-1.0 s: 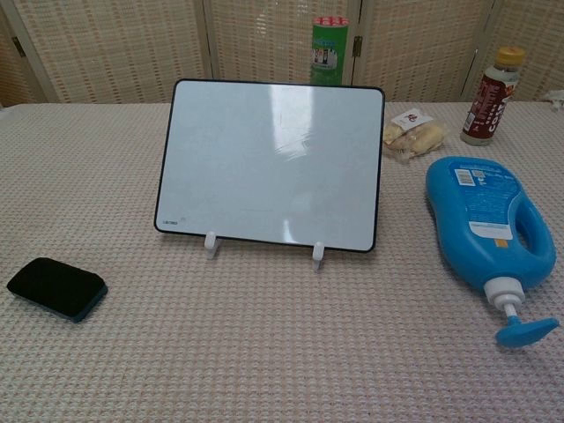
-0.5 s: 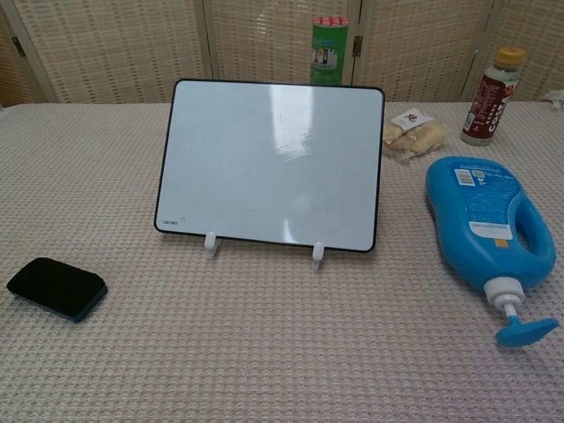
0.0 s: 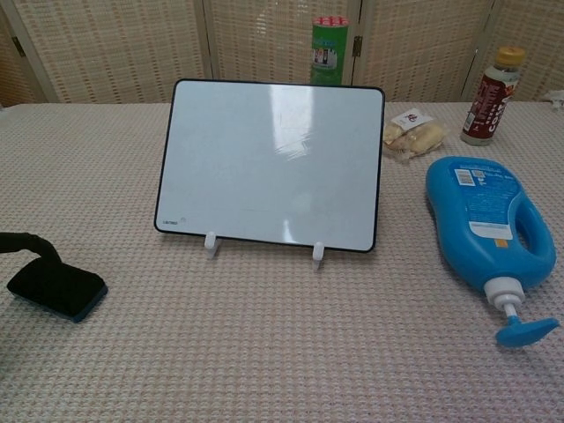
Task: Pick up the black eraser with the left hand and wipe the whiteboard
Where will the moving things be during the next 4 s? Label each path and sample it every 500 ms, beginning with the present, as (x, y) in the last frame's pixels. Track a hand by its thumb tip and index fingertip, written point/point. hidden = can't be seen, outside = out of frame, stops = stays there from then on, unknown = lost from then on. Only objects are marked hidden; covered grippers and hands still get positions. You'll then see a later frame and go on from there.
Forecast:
black eraser: (57, 289) (57, 289) (56, 290) (62, 272) (119, 227) (218, 197) (257, 184) (260, 189) (262, 192)
left robot hand: (2, 310)/(58, 263) (28, 309)/(80, 263) (42, 308)/(85, 267) (51, 291)/(85, 253) (111, 249)/(137, 206) (208, 219)/(230, 175) (246, 205)/(266, 164) (250, 210)/(270, 170) (253, 216)/(283, 154)

